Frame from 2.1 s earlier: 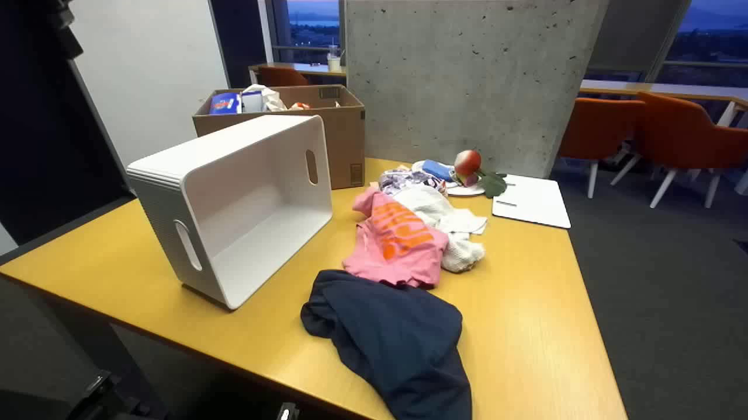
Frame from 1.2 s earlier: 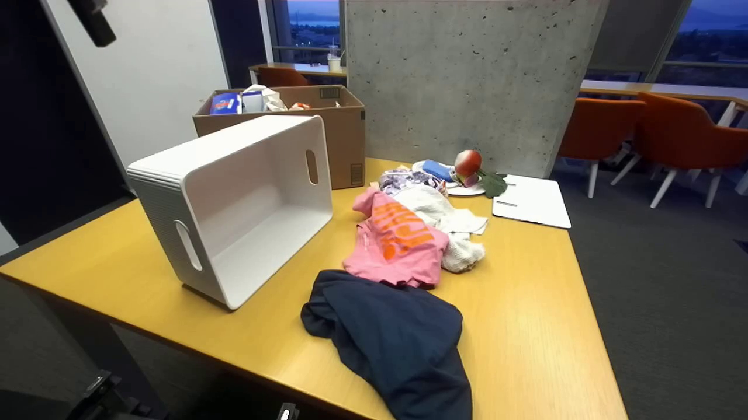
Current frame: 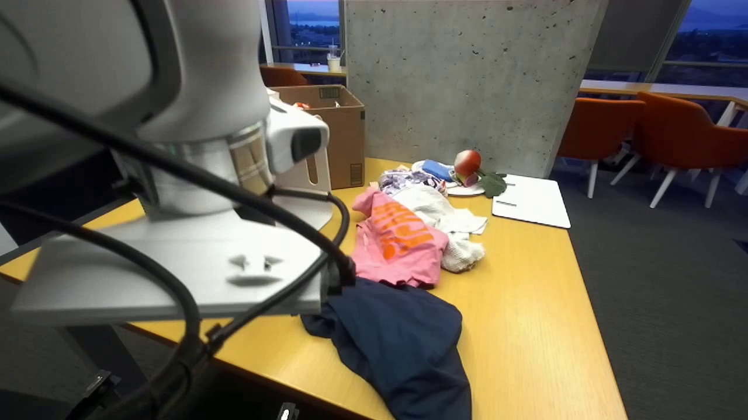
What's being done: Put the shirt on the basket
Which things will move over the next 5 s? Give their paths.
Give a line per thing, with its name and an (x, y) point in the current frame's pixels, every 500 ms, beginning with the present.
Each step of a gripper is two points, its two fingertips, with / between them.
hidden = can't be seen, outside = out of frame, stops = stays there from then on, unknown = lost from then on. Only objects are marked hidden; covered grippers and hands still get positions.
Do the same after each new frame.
navy blue shirt: (393, 339) (393, 339) (393, 339) (393, 339) (393, 339) (393, 339) (392, 339) (386, 332) (363, 308) (324, 273) (291, 253)
gripper: (294, 308)/(208, 313) (388, 385)/(314, 400) (436, 351)/(372, 367) (412, 355)/(356, 372) (421, 367)/(368, 386) (436, 353)/(392, 370) (417, 356)/(402, 361) (408, 339)/(404, 340) (368, 277)/(364, 278) (310, 212)/(305, 212) (279, 163)/(273, 162)

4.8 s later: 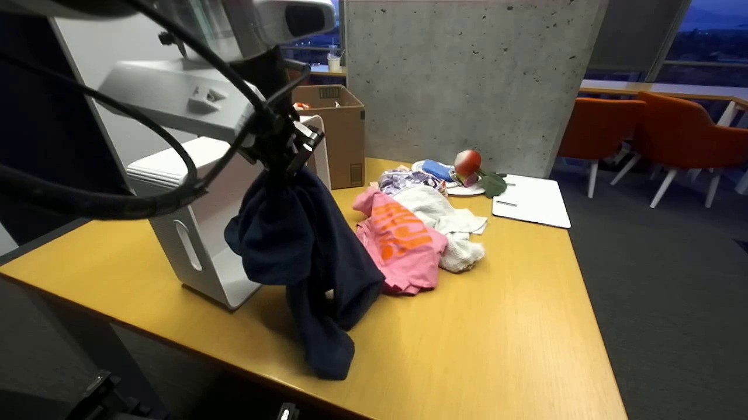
navy blue shirt: (304, 259) (271, 243) (276, 299) (334, 330) (380, 316) (422, 293) (429, 295) stops
gripper: (293, 186)/(288, 184) (261, 138)/(256, 136) (265, 201)/(260, 198) (365, 260)/(361, 257) (429, 250)/(425, 248) (448, 202)/(440, 200) (462, 203)/(431, 193) (429, 229)/(390, 208) (395, 249)/(358, 222) (400, 245)/(363, 218) (448, 201)/(408, 178)

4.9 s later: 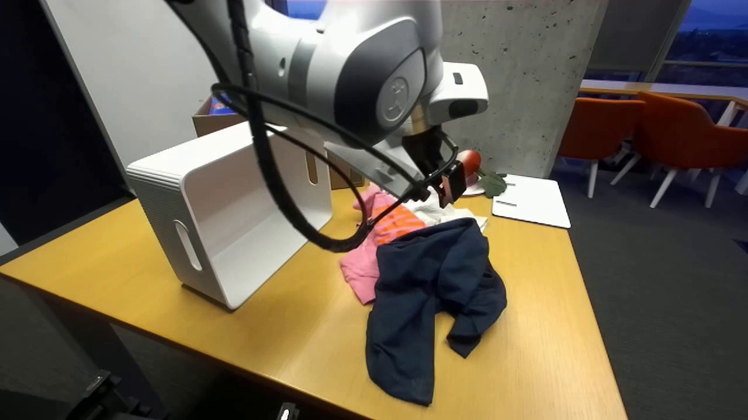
navy blue shirt: (429, 296) (429, 296) (429, 296) (429, 296) (429, 296) (429, 296) (429, 296) (430, 294) (431, 285) (428, 273) (422, 266)
gripper: (443, 204)/(403, 180) (471, 215)/(434, 190) (475, 227)/(436, 201) (481, 258)/(442, 234) (477, 279)/(438, 256) (476, 284)/(446, 268) (467, 275)/(460, 272) (464, 236)/(463, 235) (448, 188)/(447, 188) (425, 152)/(423, 152) (393, 147)/(392, 147)

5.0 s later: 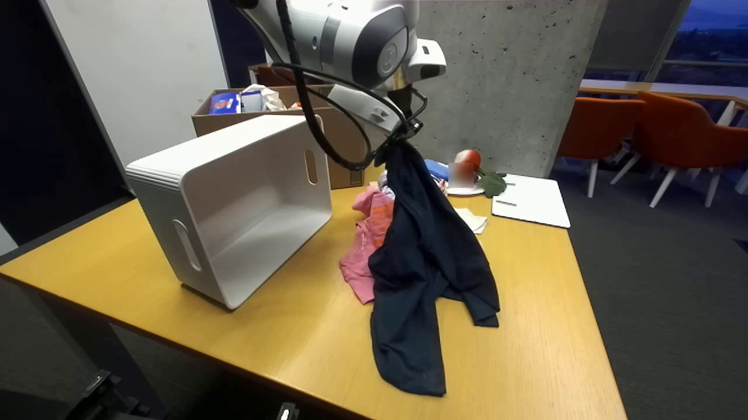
navy blue shirt: (422, 266) (390, 241) (326, 211) (328, 218) (316, 199) (303, 179) (297, 155) (290, 131) (281, 121) (277, 127) (274, 136)
gripper: (393, 147)/(392, 147) (338, 118)/(337, 117) (286, 61)/(285, 60) (320, 81)/(319, 80) (313, 68)/(312, 67) (265, 12)/(264, 11) (274, 10)/(273, 9) outside outside outside (194, 29)/(193, 27)

